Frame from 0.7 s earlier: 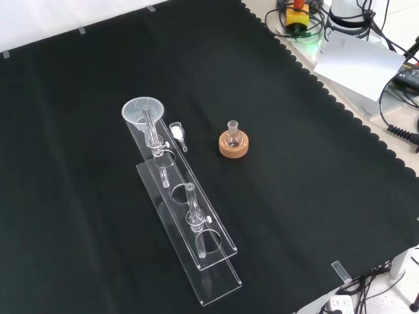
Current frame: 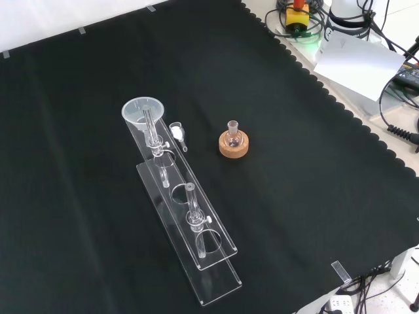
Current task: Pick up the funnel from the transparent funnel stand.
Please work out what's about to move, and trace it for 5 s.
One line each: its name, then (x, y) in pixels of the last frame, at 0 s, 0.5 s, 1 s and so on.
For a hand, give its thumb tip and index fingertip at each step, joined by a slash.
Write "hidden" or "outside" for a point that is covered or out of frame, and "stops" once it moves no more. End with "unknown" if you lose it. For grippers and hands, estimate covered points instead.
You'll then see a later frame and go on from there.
white robot hand: outside outside outside (169, 17)/(122, 11) (173, 52)/(120, 44) (180, 87)/(121, 84) (184, 109)/(122, 110) (184, 114)/(119, 117) (181, 117)/(116, 120) (178, 119)/(113, 123) (175, 120)/(111, 124)

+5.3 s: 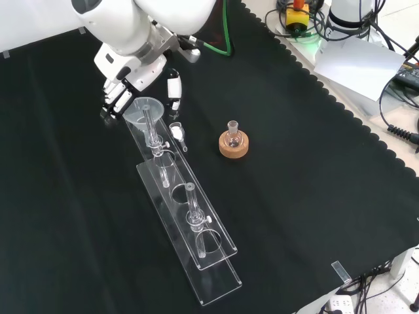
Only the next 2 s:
translucent plastic funnel: (143, 118) (143, 114) (146, 92) (145, 56) (158, 39)
white robot hand: (173, 120)/(110, 125) (169, 120)/(113, 121) (172, 98)/(114, 92) (171, 67)/(112, 52) (183, 52)/(124, 35)

